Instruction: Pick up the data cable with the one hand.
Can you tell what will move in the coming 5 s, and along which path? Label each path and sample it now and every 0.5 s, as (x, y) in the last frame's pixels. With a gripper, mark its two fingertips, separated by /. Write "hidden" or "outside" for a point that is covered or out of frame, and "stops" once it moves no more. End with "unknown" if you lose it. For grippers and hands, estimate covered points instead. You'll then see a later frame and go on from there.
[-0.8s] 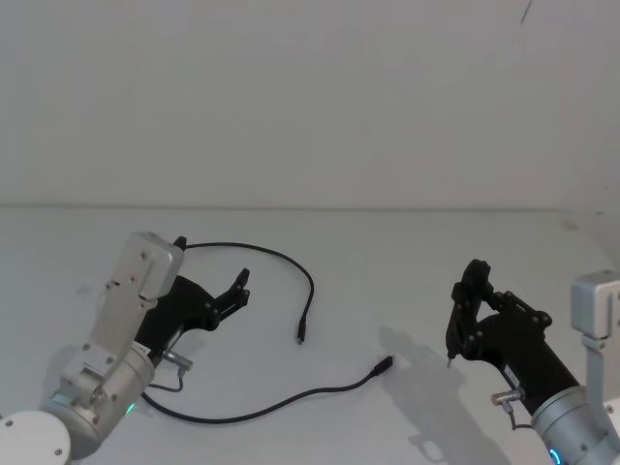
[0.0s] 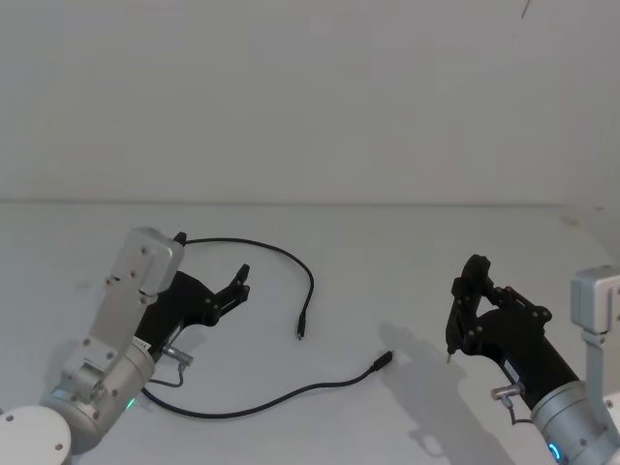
left gripper: (183, 233)/(247, 265) (184, 233)/(248, 265) (194, 238)/(256, 273) (218, 256)/(274, 298) (237, 288)/(285, 335) (257, 317)/(298, 368) (274, 330)/(313, 382) (290, 343)/(325, 393) (302, 353)/(332, 398) (308, 364)/(325, 389) (313, 373)/(319, 382)

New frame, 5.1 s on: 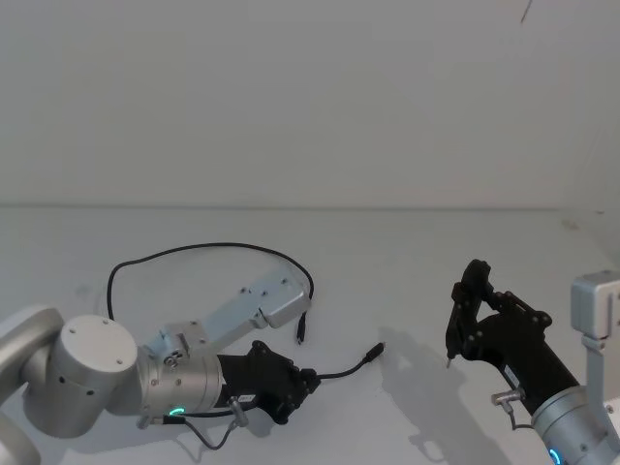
black data cable: (227, 327) (226, 325) (221, 316) (217, 313) stops
black test pen: (465, 308) (465, 293) (460, 264) (446, 251) (426, 250) (412, 257) (406, 263) (403, 263) (402, 261) stops
left gripper: (313, 373)/(319, 382) (312, 366)/(318, 375) (300, 352)/(305, 362) (292, 346)/(297, 356) (288, 345)/(293, 355) stops
right gripper: (459, 287)/(478, 278) (461, 270)/(479, 263) (456, 240)/(473, 234) (443, 226)/(460, 221) (423, 226)/(439, 221) (408, 233)/(425, 227) (402, 240)/(419, 233) (398, 241)/(415, 234) (398, 239)/(414, 232) stops

